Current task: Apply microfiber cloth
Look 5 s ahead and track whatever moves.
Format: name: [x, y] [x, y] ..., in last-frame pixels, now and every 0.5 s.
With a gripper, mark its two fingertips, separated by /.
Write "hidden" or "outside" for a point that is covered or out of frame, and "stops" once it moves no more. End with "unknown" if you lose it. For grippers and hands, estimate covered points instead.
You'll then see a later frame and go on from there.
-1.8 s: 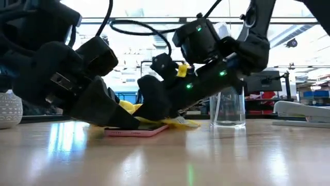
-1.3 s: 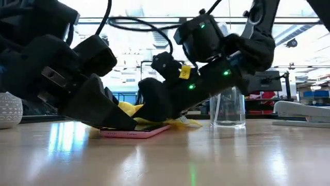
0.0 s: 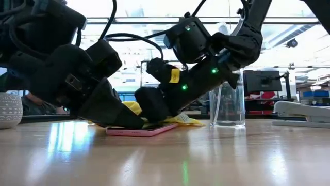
pink smartphone: [142, 130] [146, 132] [164, 132] [157, 133] [144, 133] [144, 134] [147, 134] [124, 137] [127, 132] stops
yellow microfiber cloth: [148, 116] [154, 118] [164, 117] [181, 119] [183, 120] [183, 120] [183, 119] [178, 119] [170, 120] [171, 122] [169, 121]
left gripper: [143, 125]/[137, 118] [144, 126]/[138, 119] [144, 125]/[137, 120] [143, 125]/[136, 120] [124, 106]/[115, 86] [111, 117]/[100, 90] [101, 136]/[88, 105] [110, 128]/[105, 122] [95, 117]/[91, 85] [120, 122]/[102, 94] [134, 107]/[126, 96]
right gripper: [136, 119]/[138, 115] [127, 120]/[129, 116] [170, 120]/[174, 116] [189, 114]/[189, 110] [189, 106]/[189, 102] [184, 107]/[183, 103] [178, 111]/[177, 106] [119, 113]/[123, 109] [136, 111]/[135, 107] [129, 119]/[133, 115] [132, 117]/[135, 113]

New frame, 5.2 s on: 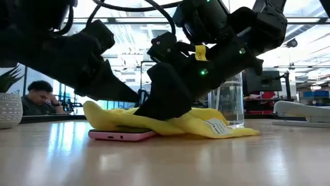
pink smartphone: [126, 132] [126, 132] [124, 133] [123, 133] [126, 132] [130, 132] [135, 132] [135, 132] [135, 132] [135, 132] [141, 131]
yellow microfiber cloth: [168, 121] [165, 121] [163, 122] [162, 122] [165, 122] [170, 121] [174, 119] [175, 118] stops
left gripper: [139, 100]/[136, 97] [127, 119]/[123, 116] [123, 107]/[119, 104] [102, 92]/[97, 79] [111, 118]/[97, 88] [121, 127]/[107, 103] [124, 126]/[114, 114] [125, 126]/[114, 114] [125, 126]/[114, 114] [125, 126]/[115, 115] [127, 126]/[118, 118]
right gripper: [133, 116]/[136, 112] [137, 119]/[140, 116] [134, 104]/[135, 100] [114, 105]/[113, 101] [108, 118]/[109, 113] [117, 121]/[119, 116] [127, 121]/[130, 118] [133, 121]/[135, 117] [125, 121]/[127, 117] [118, 121]/[120, 116] [140, 120]/[143, 117]

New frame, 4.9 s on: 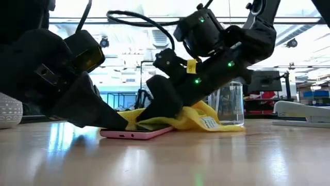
pink smartphone: [139, 131] [147, 131] [144, 132] [140, 133] [140, 133] [131, 132] [130, 132] [129, 132] [128, 131] [126, 132] [124, 133]
yellow microfiber cloth: [176, 118] [183, 119] [185, 119] [187, 118] [187, 117] [185, 119] [179, 119] [174, 120] [166, 120] [153, 122] [139, 124]
clear spray bottle: [226, 78] [226, 78] [235, 78] [243, 79] [246, 80] stops
left gripper: [127, 126]/[118, 118] [127, 126]/[118, 118] [122, 126]/[109, 108] [117, 127]/[100, 98] [115, 127]/[98, 97] [101, 126]/[91, 93] [102, 126]/[90, 93] [103, 125]/[90, 92] [104, 122]/[90, 90] [101, 106]/[90, 78] [98, 90]/[90, 66]
right gripper: [136, 120]/[139, 117] [157, 119]/[160, 116] [157, 113]/[157, 110] [156, 107]/[154, 103] [196, 112]/[194, 108] [173, 105]/[172, 101] [169, 109]/[167, 105] [164, 114]/[162, 109] [154, 117]/[152, 112] [118, 116]/[119, 111] [81, 115]/[87, 110]

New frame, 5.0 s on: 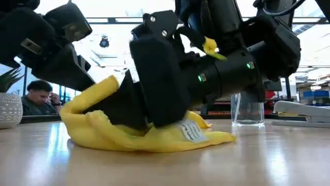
pink smartphone: [124, 133] [119, 132] [114, 130] [111, 129] [110, 129] [113, 128] [116, 128] [119, 126] [122, 125] [123, 125] [129, 125]
yellow microfiber cloth: [139, 124] [134, 123] [129, 122] [126, 121] [126, 121] [120, 119] [120, 118] [125, 118] [130, 118] [131, 118] [135, 117]
left gripper: [98, 90]/[90, 66] [80, 100]/[71, 71] [62, 110]/[51, 76] [63, 119]/[50, 81] [93, 126]/[77, 88] [106, 117]/[95, 98] [114, 114]/[106, 105] [122, 117]/[114, 109] [129, 120]/[122, 112] [134, 121]/[127, 114] [135, 121]/[128, 115]
right gripper: [81, 115]/[87, 110] [88, 114]/[91, 109] [94, 113]/[96, 108] [97, 112]/[98, 108] [96, 112]/[97, 107] [101, 108]/[104, 104] [108, 107]/[110, 102] [115, 107]/[116, 103] [122, 107]/[121, 103] [125, 108]/[124, 103] [133, 108]/[131, 104]

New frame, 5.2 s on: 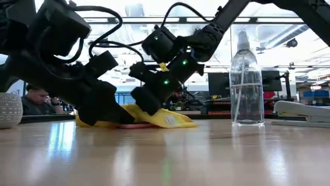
pink smartphone: [133, 125] [145, 125] [138, 126] [137, 122] [136, 116] [136, 106] [141, 109] [143, 110] [144, 110] [134, 112] [125, 124]
yellow microfiber cloth: [137, 117] [157, 116] [155, 116] [158, 116] [162, 114] [167, 111] [174, 111] [177, 111] [178, 110] [176, 112] [171, 114]
left gripper: [134, 121]/[128, 116] [120, 122]/[114, 117] [115, 114]/[110, 111] [116, 116]/[118, 112] [115, 116]/[121, 109] [103, 106]/[108, 89] [102, 107]/[105, 94] [114, 120]/[112, 111] [117, 127]/[111, 116] [97, 127]/[95, 107] [72, 131]/[81, 109]
right gripper: [138, 108]/[136, 104] [160, 109]/[159, 105] [163, 111]/[157, 109] [156, 117]/[151, 107] [150, 118]/[147, 104] [151, 104]/[152, 96] [156, 103]/[158, 95] [157, 103]/[159, 95] [164, 95]/[163, 89] [170, 83]/[167, 79] [173, 91]/[169, 87]

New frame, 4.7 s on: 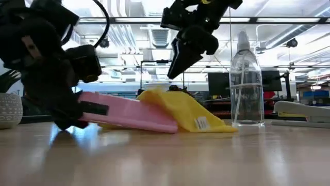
pink smartphone: [128, 113] [123, 132] [120, 134] [106, 137] [98, 138] [99, 138] [100, 138] [85, 139] [71, 139] [57, 139] [44, 139]
yellow microfiber cloth: [174, 113] [169, 114] [161, 120] [150, 124] [144, 125] [145, 124] [147, 123] [144, 124] [140, 124] [133, 126] [119, 131]
left gripper: [85, 126]/[85, 101] [64, 134]/[78, 114] [74, 132]/[84, 114] [67, 125]/[78, 103] [65, 121]/[75, 93] [71, 123]/[76, 92] [75, 125]/[75, 93] [69, 123]/[73, 93] [63, 120]/[72, 93] [59, 119]/[70, 94] [58, 120]/[68, 98]
right gripper: [171, 79]/[168, 75] [174, 99]/[170, 94] [143, 112]/[135, 104] [100, 119]/[100, 113] [81, 120]/[88, 114] [92, 117]/[96, 112] [108, 114]/[110, 110] [94, 115]/[96, 110] [80, 116]/[82, 111] [66, 116]/[69, 111] [53, 115]/[57, 110]

